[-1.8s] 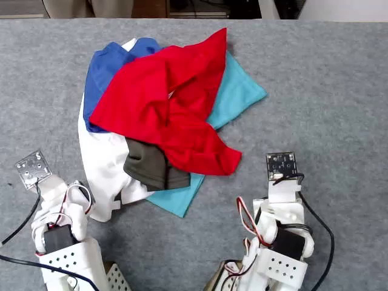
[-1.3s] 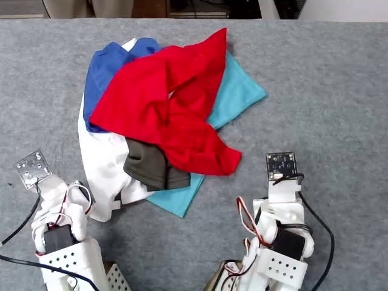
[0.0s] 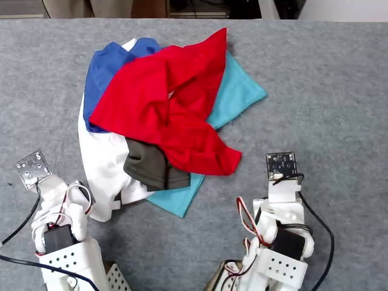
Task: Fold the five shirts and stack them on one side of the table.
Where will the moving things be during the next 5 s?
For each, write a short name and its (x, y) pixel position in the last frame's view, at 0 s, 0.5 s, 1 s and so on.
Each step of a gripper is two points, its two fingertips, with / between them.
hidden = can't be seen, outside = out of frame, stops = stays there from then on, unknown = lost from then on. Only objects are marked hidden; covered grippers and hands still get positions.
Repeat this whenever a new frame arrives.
left gripper: (75, 193)/(79, 190) (75, 193)/(79, 190) (75, 193)/(79, 190) (77, 191)/(81, 188) (85, 181)/(90, 179) (62, 149)/(67, 145) (57, 138)/(62, 135) (73, 131)/(79, 128) (93, 120)/(111, 110) (104, 104)/(115, 98) (124, 100)/(129, 99)

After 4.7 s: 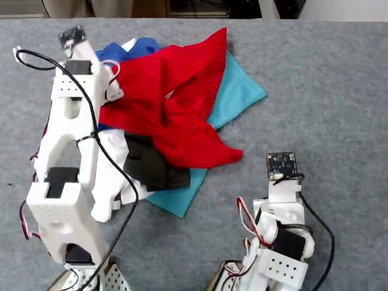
red shirt: (172, 100) (175, 102) (178, 104) (177, 105) (177, 105) (177, 105) (178, 103) (195, 93) (230, 85) (252, 93) (270, 100)
left gripper: (105, 97)/(110, 95) (136, 102)/(141, 101) (157, 107)/(172, 106) (144, 109)/(204, 103) (58, 113)/(100, 90) (47, 154)/(64, 145) (52, 164)/(68, 153) (55, 157)/(72, 148) (72, 145)/(91, 136) (105, 138)/(127, 130) (129, 132)/(152, 123)
right gripper: (272, 200)/(266, 200) (269, 198)/(263, 198) (270, 187)/(257, 190) (284, 142)/(241, 154) (242, 113)/(205, 127) (181, 95)/(149, 105) (170, 105)/(153, 111) (198, 80)/(192, 81) (248, 58)/(242, 58) (258, 74)/(252, 74) (267, 88)/(261, 88)

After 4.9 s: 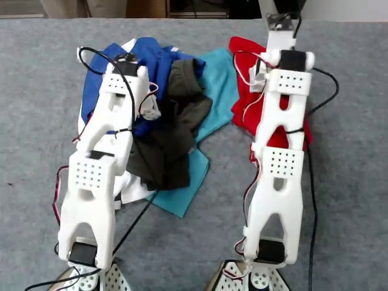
royal blue shirt: (130, 84) (123, 78) (99, 70) (70, 70) (49, 71) (52, 67) (52, 67) (52, 67) (55, 64) stops
dark olive shirt: (162, 129) (150, 124) (95, 123) (53, 129) (31, 132) (27, 129) (27, 129) (27, 129) (22, 130) (21, 133) (21, 133)
white shirt: (119, 132) (111, 128) (79, 122) (57, 120) (46, 120) (45, 121) (45, 121) (44, 121) (41, 122) stops
turquoise shirt: (186, 126) (176, 123) (147, 121) (134, 121) (132, 121) (132, 121) (127, 120) (102, 116) (30, 92) (32, 104) (32, 104)
left gripper: (131, 133)/(156, 124) (121, 125)/(133, 120) (62, 121)/(68, 117) (20, 131)/(25, 124) (13, 127)/(23, 116) (72, 81)/(104, 62) (93, 104)/(118, 93) (58, 74)/(64, 70) outside outside outside
right gripper: (267, 88)/(261, 88) (267, 89)/(261, 89) (267, 89)/(261, 89) (267, 89)/(261, 89) (266, 89)/(260, 89) (264, 90)/(258, 90) (264, 90)/(258, 90) (263, 91)/(257, 91) (260, 92)/(254, 92) (256, 93)/(250, 93) (258, 68)/(227, 74)

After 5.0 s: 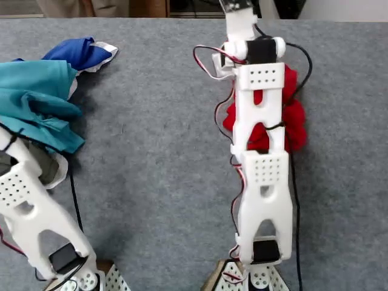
red shirt: (266, 104) (264, 102) (264, 102) (262, 102) (255, 105) (185, 142) (139, 171) (189, 162) (212, 160) stops
left gripper: outside (47, 84)/(86, 58) (84, 147)/(122, 128) (91, 167)/(129, 148) (87, 169)/(124, 149) (57, 176)/(88, 152) (36, 180)/(62, 153) (47, 175)/(76, 149) (79, 170)/(114, 150) (89, 174)/(126, 156) (76, 183)/(111, 162)
right gripper: (258, 68)/(227, 74) (273, 85)/(233, 93) (280, 116)/(247, 123) (263, 123)/(252, 125) (256, 111)/(250, 113) (193, 125)/(186, 129) (160, 135)/(154, 140) (249, 127)/(244, 130) (303, 133)/(294, 136) (293, 150)/(279, 157) (255, 171)/(238, 183)

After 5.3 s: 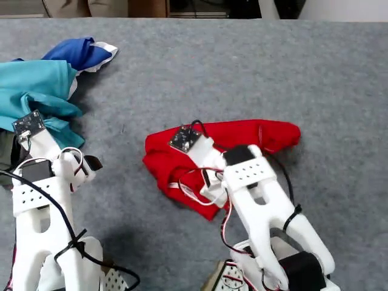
red shirt: (213, 161) (222, 162) (230, 164) (234, 166) (234, 167) (235, 168) (241, 175) (222, 163) (203, 151) (198, 149) (197, 149)
left gripper: (68, 188)/(102, 165) (92, 174)/(128, 157) (116, 161)/(154, 148) (140, 152)/(174, 145) (130, 136)/(147, 133) (122, 123)/(130, 121) (217, 136)/(238, 135) (196, 128)/(210, 127) (176, 120)/(183, 119) (172, 122)/(177, 121) (172, 125)/(178, 124)
right gripper: (233, 183)/(213, 198) (265, 185)/(252, 194) (298, 186)/(291, 190) (311, 190)/(306, 191) (311, 192)/(307, 194) (314, 194)/(309, 196) (354, 205)/(335, 207) (341, 200)/(320, 203) (328, 195)/(305, 200) (304, 184)/(282, 186) (286, 175)/(267, 176)

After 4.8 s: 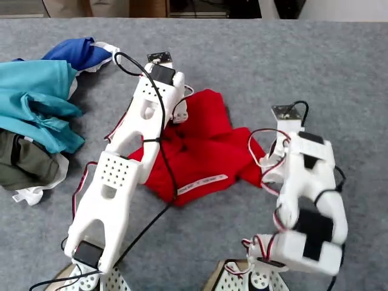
red shirt: (197, 149) (197, 149) (197, 149) (198, 149) (200, 149) (205, 147) (218, 141) (223, 147) (223, 148) (220, 148) (217, 148)
left gripper: (172, 125)/(178, 124) (172, 126)/(178, 125) (172, 127)/(178, 126) (173, 125)/(178, 124) (174, 119)/(180, 118) (179, 113)/(187, 112) (202, 103)/(218, 102) (167, 90)/(184, 86) (233, 112)/(255, 113) (222, 127)/(234, 128) (210, 126)/(216, 126)
right gripper: (289, 176)/(267, 177) (282, 174)/(267, 175) (276, 173)/(266, 173) (274, 172)/(268, 173) (279, 174)/(274, 174) (286, 176)/(280, 176) (295, 182)/(290, 182) (297, 184)/(291, 183) (301, 186)/(296, 186) stops

